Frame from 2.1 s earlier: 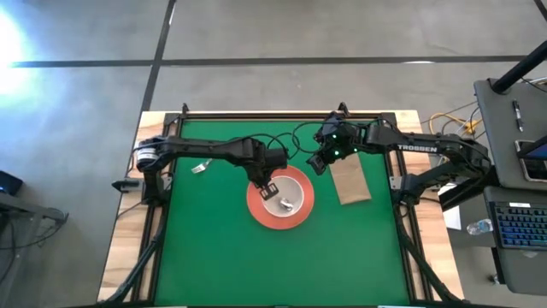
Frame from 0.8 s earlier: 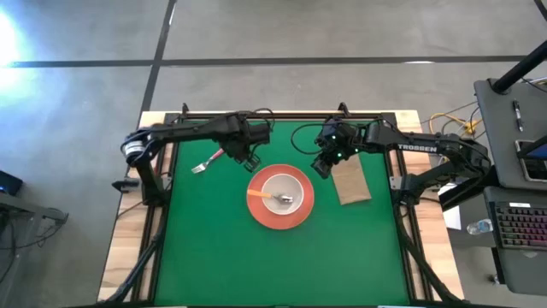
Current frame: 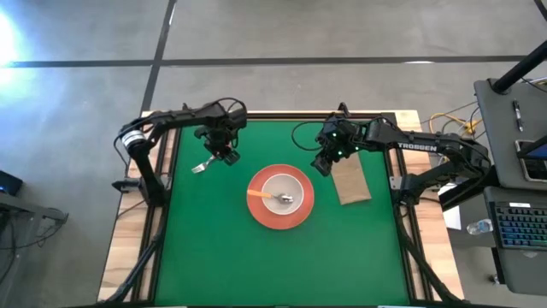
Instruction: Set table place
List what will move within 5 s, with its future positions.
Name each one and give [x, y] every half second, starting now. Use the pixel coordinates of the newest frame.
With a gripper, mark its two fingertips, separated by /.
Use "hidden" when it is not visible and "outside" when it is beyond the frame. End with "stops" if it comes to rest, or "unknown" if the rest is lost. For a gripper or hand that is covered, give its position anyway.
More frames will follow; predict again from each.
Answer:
fork with pink handle: [211, 158] [211, 158] [213, 157] [214, 157] [215, 156] [215, 155] [240, 140] [262, 144] [273, 142] [277, 145] [278, 145]
robot's left gripper: [220, 156]/[223, 160] [211, 150]/[215, 153] [205, 159]/[209, 162] [212, 158]/[216, 160] [216, 159]/[220, 161] [217, 158]/[217, 158] [237, 145]/[237, 145] [259, 146]/[260, 146] [270, 143]/[270, 143] [275, 146]/[275, 146] [277, 146]/[277, 146]
robot's right gripper: [311, 165]/[315, 158] [309, 158]/[314, 153] [308, 155]/[314, 150] [308, 154]/[314, 149] [310, 149]/[316, 145] [311, 147]/[317, 143] [313, 148]/[319, 144] [305, 131]/[310, 130] [303, 134]/[306, 135] [299, 134]/[303, 134] [297, 135]/[301, 135]

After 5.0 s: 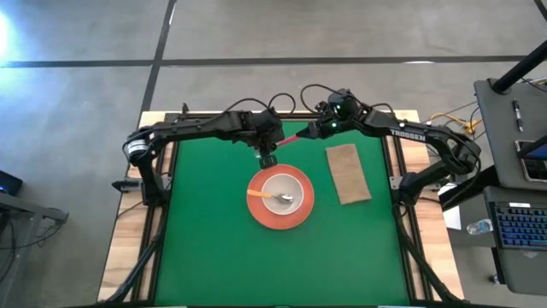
fork with pink handle: [278, 145] [279, 146] [279, 147] [283, 146] [289, 149] [301, 153] [319, 155] [337, 158] [346, 166] [347, 175] [349, 178]
robot's right gripper: [297, 135]/[301, 135] [298, 135]/[300, 135] [298, 135]/[300, 135] [299, 134]/[300, 134] [301, 136]/[302, 136] [317, 139]/[317, 139] [343, 136]/[343, 136] [362, 141]/[362, 141] [354, 155]/[354, 155] [346, 181]/[346, 181] [360, 185]/[361, 184]

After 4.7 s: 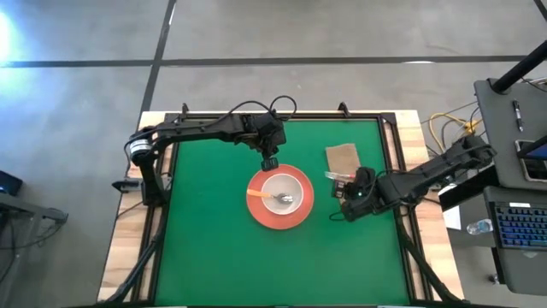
robot's right gripper: [345, 189]/[345, 189] [359, 183]/[363, 182] [352, 180]/[357, 172] [345, 178]/[348, 170] [348, 179]/[350, 171] [349, 176]/[350, 174] [350, 178]/[350, 178] [346, 180]/[347, 180] [343, 184]/[348, 178] [345, 184]/[346, 182] [344, 183]/[344, 183]

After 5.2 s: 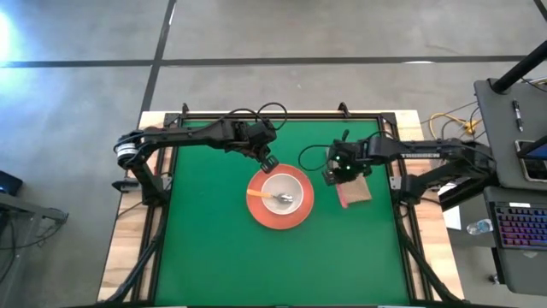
fork with pink handle: [337, 184] [326, 191] [320, 196] stops
robot's left gripper: [269, 151]/[269, 151] [270, 149]/[270, 149] [269, 150]/[269, 150] [269, 150]/[269, 150] [269, 150]/[269, 150] [269, 150]/[269, 150] [271, 149]/[271, 149] [268, 112]/[268, 112] [266, 144]/[266, 144] [227, 158]/[227, 158] [206, 171]/[206, 171]
robot's right gripper: [335, 182]/[336, 182] [325, 190]/[326, 190] [318, 194]/[320, 194] [317, 194]/[322, 194] [318, 200]/[323, 200] [319, 202]/[324, 202] [316, 198]/[320, 198] [330, 148]/[334, 145] [354, 168]/[352, 163] [404, 174]/[399, 168] [378, 183]/[374, 177]

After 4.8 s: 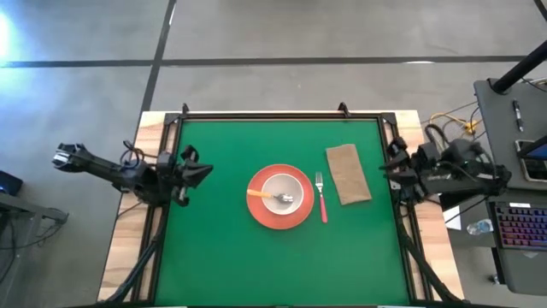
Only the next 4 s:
robot's right gripper: [385, 174]/[382, 168] [378, 195]/[374, 190] [370, 179]/[368, 173] [359, 193]/[356, 187] [353, 191]/[351, 185] stops

